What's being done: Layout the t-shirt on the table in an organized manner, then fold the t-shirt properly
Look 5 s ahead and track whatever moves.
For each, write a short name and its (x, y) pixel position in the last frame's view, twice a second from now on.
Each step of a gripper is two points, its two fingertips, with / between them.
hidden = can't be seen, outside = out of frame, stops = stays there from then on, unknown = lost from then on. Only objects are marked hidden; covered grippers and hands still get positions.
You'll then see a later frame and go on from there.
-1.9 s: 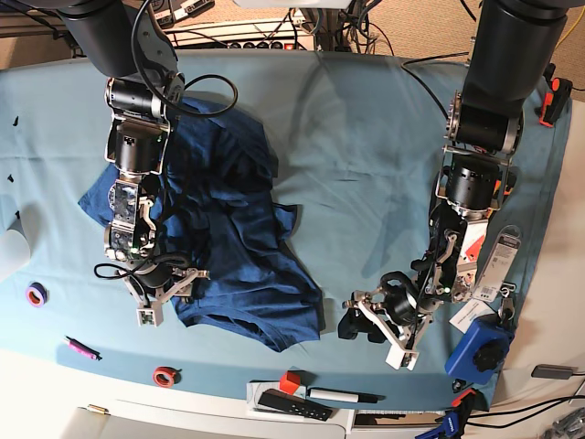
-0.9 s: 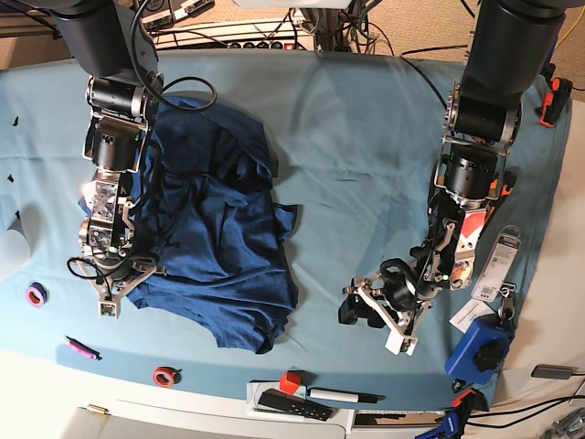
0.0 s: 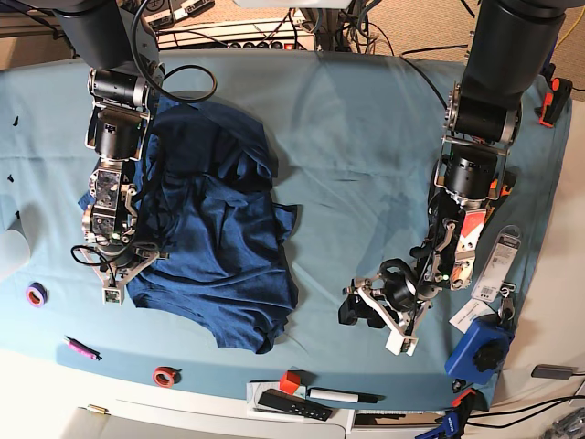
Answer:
dark blue t-shirt: (207, 225) (209, 224) (221, 220) (226, 218) stops
robot's left gripper: (372, 329)/(346, 326) (334, 324)/(314, 318) (284, 311)/(267, 307) (293, 321)/(276, 316) (342, 322)/(321, 314) (344, 301)/(323, 295) (309, 299)/(287, 293) (298, 301)/(297, 300) (309, 294)/(307, 294) (336, 287)/(319, 284) (306, 288)/(285, 286)
robot's right gripper: (133, 266)/(131, 266) (162, 268)/(160, 268) (229, 270)/(228, 270) (258, 302)/(257, 302) (321, 263)/(321, 263) (320, 263)/(319, 264) (318, 260)/(317, 261) (319, 258)/(318, 259) (337, 236)/(323, 246) (242, 287)/(229, 286) (178, 287)/(166, 283)

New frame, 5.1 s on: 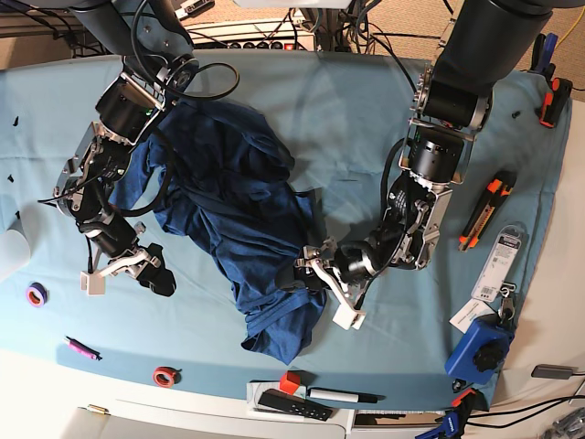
robot's left gripper: (304, 293)/(283, 290) (296, 296)/(294, 295) (262, 243)/(261, 242) (299, 253)/(298, 252) (344, 257)/(343, 256) (344, 257)/(343, 256) (344, 257)/(343, 256) (344, 258)/(343, 257) (344, 258)/(343, 257) (344, 258)/(343, 257) (343, 264)/(342, 263)
robot's right gripper: (178, 287)/(166, 283) (178, 287)/(166, 283) (177, 289)/(166, 284) (231, 285)/(210, 302) (230, 317)/(213, 337) (227, 296)/(224, 321) (250, 307)/(247, 332) (258, 311)/(256, 328) (259, 326)/(259, 327) (272, 321)/(267, 343) (276, 318)/(270, 340)

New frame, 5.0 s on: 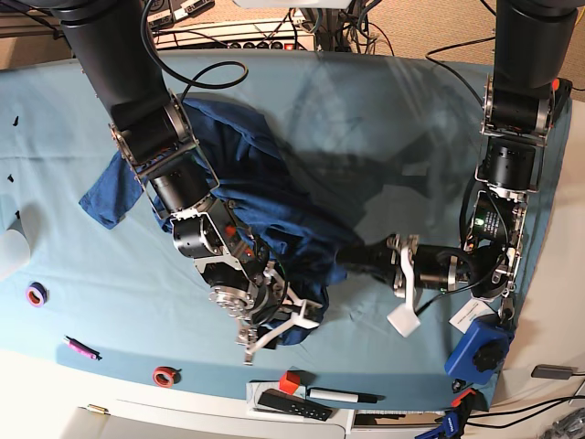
robot's left gripper: (343, 264)/(342, 263) (344, 281)/(343, 280) (353, 296)/(352, 295) (353, 296)/(352, 295) (352, 297)/(351, 296) (328, 296)/(327, 295) stops
robot's right gripper: (276, 318)/(270, 340) (244, 300)/(238, 322) (298, 310)/(291, 333) (292, 364)/(277, 384) (264, 374)/(242, 383) (313, 364)/(292, 375) (307, 336)/(287, 345) (286, 356)/(285, 356) (287, 399)/(286, 399) (323, 319)/(299, 334) (310, 335)/(285, 349)

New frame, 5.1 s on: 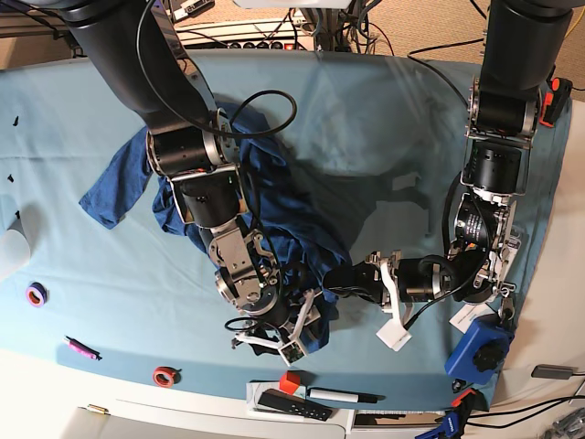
dark blue t-shirt: (237, 218) (237, 218) (237, 218) (241, 228) (245, 240) (264, 288) (284, 336) (292, 354) (336, 343) (349, 338) (352, 340)
robot's left gripper: (331, 293)/(329, 292) (331, 293)/(329, 292) (331, 293)/(329, 292) (331, 293)/(329, 292) (349, 304)/(348, 303) (372, 398)/(371, 396) outside outside outside outside outside
robot's right gripper: (311, 331)/(286, 345) (318, 324)/(294, 337) (312, 318)/(303, 322) (294, 341)/(292, 342) (279, 390)/(277, 391) outside outside outside (382, 426)/(380, 428) (419, 396)/(418, 398) (408, 421)/(407, 424)

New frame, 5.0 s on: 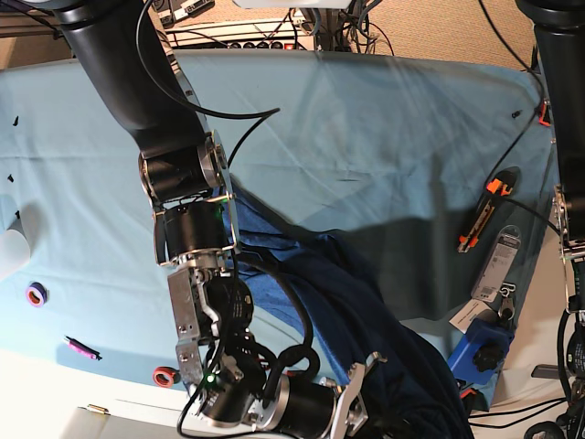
dark blue t-shirt: (352, 340) (363, 350) (371, 340) (388, 344) (397, 346) (405, 346) (409, 339) (415, 335) (414, 335) (423, 313) (391, 297)
robot's right gripper: (408, 421)/(407, 424) (316, 417)/(314, 419) (397, 312)/(396, 315) (438, 375)/(437, 377) outside (448, 335)/(446, 338) (496, 306)/(494, 310) (442, 391)/(438, 394) (500, 319)/(497, 323) (472, 368)/(468, 372) (391, 393)/(387, 395)

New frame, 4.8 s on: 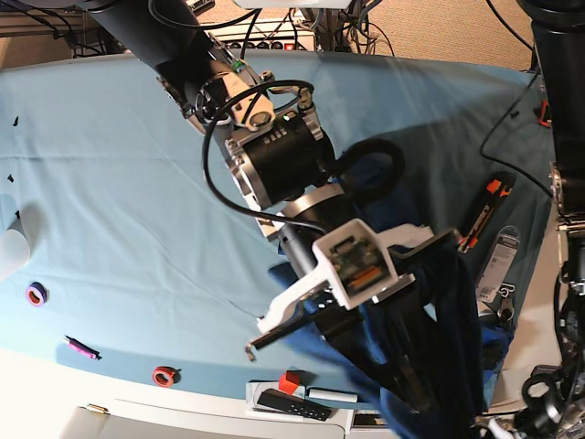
dark blue t-shirt: (402, 306) (375, 282) (331, 252) (306, 221) (302, 230) (299, 229) (297, 227) (297, 227) (297, 224) (285, 221) (273, 219)
robot's left gripper: outside outside (312, 400)/(310, 399) (263, 303)/(262, 302) (267, 346)/(265, 344) (250, 348)/(248, 347) (252, 342)/(251, 341) (252, 343)/(250, 341) (253, 340)/(251, 339) (229, 319)/(227, 318) (192, 314)/(190, 312)
robot's right gripper: (419, 401)/(415, 404) (342, 348)/(339, 350) (191, 287)/(189, 288) (132, 257)/(130, 256) (212, 209)/(210, 210) (227, 217)/(194, 229) (180, 263)/(151, 265) (220, 259)/(197, 261) (220, 234)/(219, 234) (148, 189)/(146, 189) (133, 147)/(132, 146)

